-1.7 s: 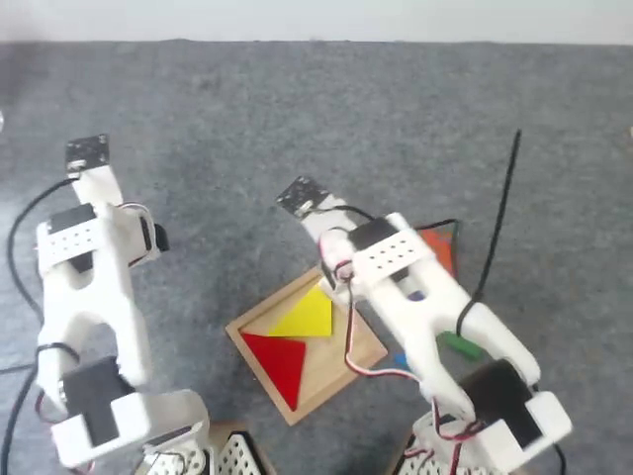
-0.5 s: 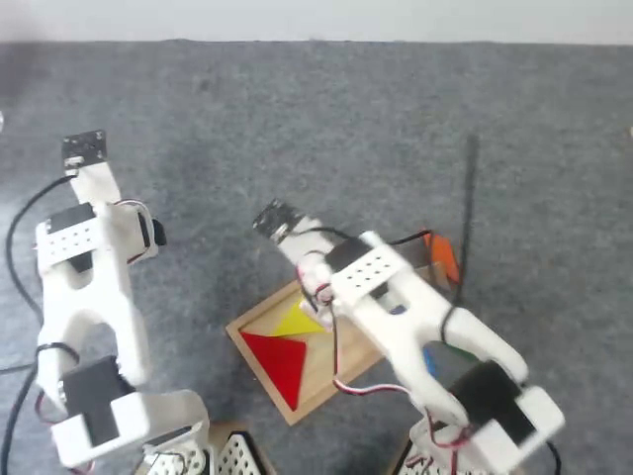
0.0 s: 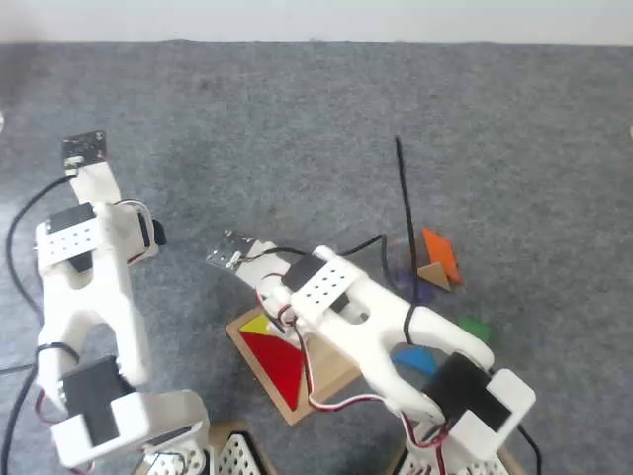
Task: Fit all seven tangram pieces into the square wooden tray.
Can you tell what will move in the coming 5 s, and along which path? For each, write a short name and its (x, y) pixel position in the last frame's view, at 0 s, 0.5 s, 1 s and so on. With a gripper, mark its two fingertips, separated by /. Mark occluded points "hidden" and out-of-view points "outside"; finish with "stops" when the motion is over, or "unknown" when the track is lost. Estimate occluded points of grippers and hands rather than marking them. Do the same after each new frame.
orange parallelogram: (441, 255) (441, 255) (441, 255) (441, 255) (441, 255) (441, 255) (441, 255) (442, 255) (431, 259) (386, 286) (335, 318)
right gripper: (308, 318)/(298, 328) (324, 318)/(314, 328) (341, 319)/(330, 329) (339, 312)/(328, 322) (337, 306)/(327, 316) (363, 289)/(347, 299) (429, 257)/(402, 267) (454, 246)/(428, 255) (443, 249)/(419, 258) (395, 272)/(372, 283) (342, 303)/(321, 317)

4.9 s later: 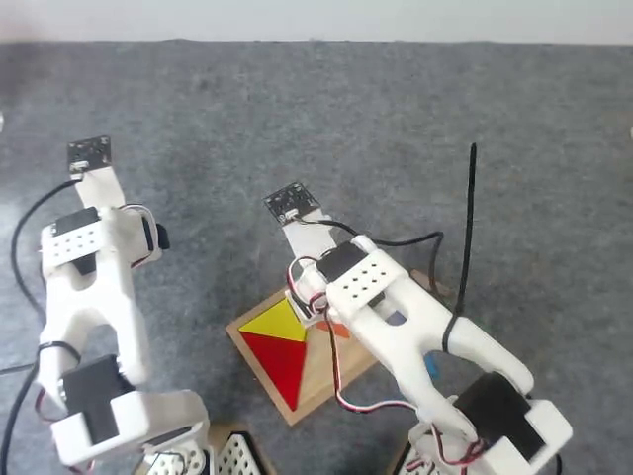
yellow triangle: (287, 317) (287, 317) (287, 317) (287, 317) (287, 317) (287, 315) (286, 312) (286, 310) (289, 308) (294, 302) (301, 296)
red triangle: (281, 361) (281, 361) (281, 361) (281, 361) (281, 361) (282, 360) (284, 358) (286, 355) (290, 352) (296, 346) (304, 339)
square wooden tray: (307, 345) (307, 345) (307, 345) (307, 345) (307, 345) (307, 343) (307, 338) (309, 335) (312, 332) (318, 325) (325, 318)
orange parallelogram: (334, 317) (337, 321) (339, 326) (341, 329) (342, 331) (340, 326) (332, 313) (332, 309) (338, 306) (345, 300) (354, 293)
right gripper: (341, 302)/(320, 316) (344, 306)/(324, 320) (348, 311)/(327, 325) (349, 316)/(329, 331) (352, 326)/(332, 340) (355, 329)/(336, 344) (361, 324)/(344, 337) (349, 319)/(332, 332) (342, 309)/(325, 323) (348, 295)/(329, 308) (357, 282)/(336, 295)

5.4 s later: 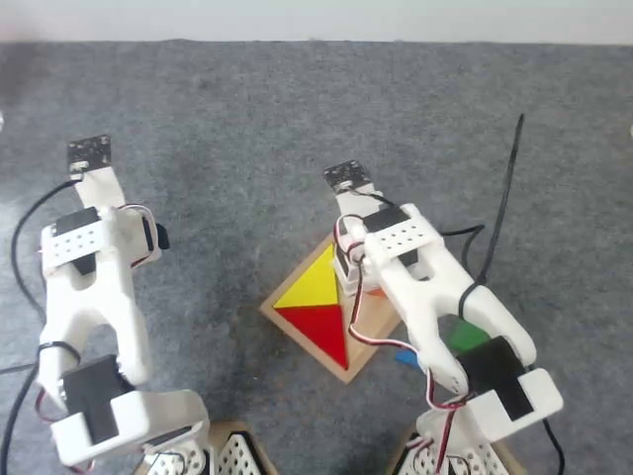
orange parallelogram: (369, 276) (387, 268) (404, 265) (395, 259) (391, 255) (397, 259) (399, 263) (365, 285) (350, 298) (361, 299) (367, 295)
right gripper: (375, 266)/(353, 278) (398, 250)/(376, 260) (414, 248)/(391, 257) (402, 247)/(380, 257) (399, 244)/(377, 255) (403, 242)/(381, 253) (405, 244)/(384, 255) (369, 265)/(349, 278) (352, 279)/(332, 292) (363, 280)/(343, 293) (371, 280)/(351, 293)

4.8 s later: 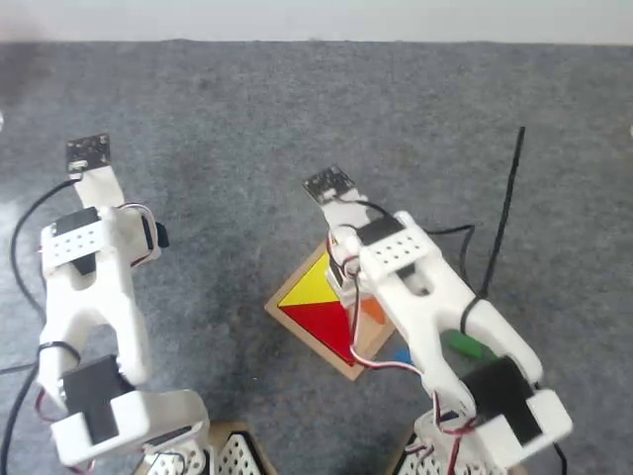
orange parallelogram: (366, 301) (368, 286) (366, 273) (361, 265) (360, 262) stops
right gripper: (371, 286)/(351, 299) (372, 272)/(351, 285) (378, 264)/(355, 278) (386, 272)/(362, 284) (390, 280)/(371, 290) (405, 279)/(384, 289) (419, 278)/(398, 288) (455, 313)/(428, 322) (488, 324)/(453, 331) (482, 328)/(446, 332) (489, 317)/(454, 322)

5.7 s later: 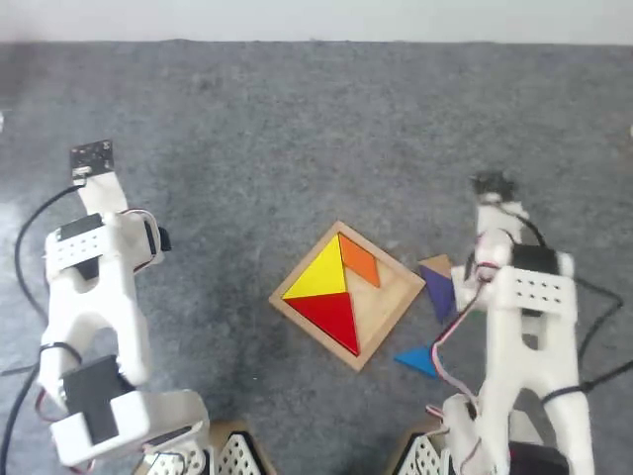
green square: (483, 312) hidden hidden hidden hidden (369, 302) stops
right gripper: (500, 303)/(465, 308) (430, 302)/(410, 323) (374, 299)/(369, 333) (378, 290)/(380, 324) (374, 287)/(375, 320) (370, 283)/(370, 317) (367, 282)/(363, 314) (371, 279)/(362, 309) (403, 267)/(385, 290) (459, 280)/(436, 301) (448, 272)/(427, 294)

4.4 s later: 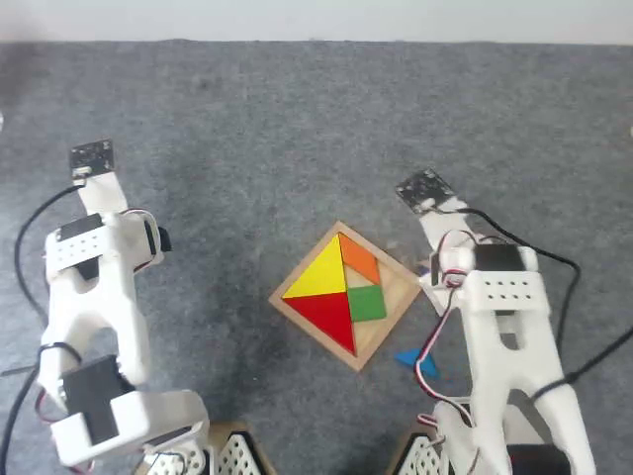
small tan triangle: (438, 266) hidden hidden hidden hidden hidden hidden hidden (358, 277) (357, 278) hidden
purple triangle: (438, 290) (439, 297) (441, 303) (439, 308) (438, 312) (438, 312) (438, 312) (438, 312) (438, 312) hidden (438, 312)
right gripper: (461, 282)/(438, 303) (450, 274)/(429, 295) (448, 263)/(428, 284) (454, 256)/(436, 275) (439, 256)/(422, 273) (384, 275)/(367, 292) (365, 292)/(350, 309) (366, 285)/(352, 302) (365, 265)/(349, 283) (379, 254)/(363, 271) (377, 264)/(363, 278)

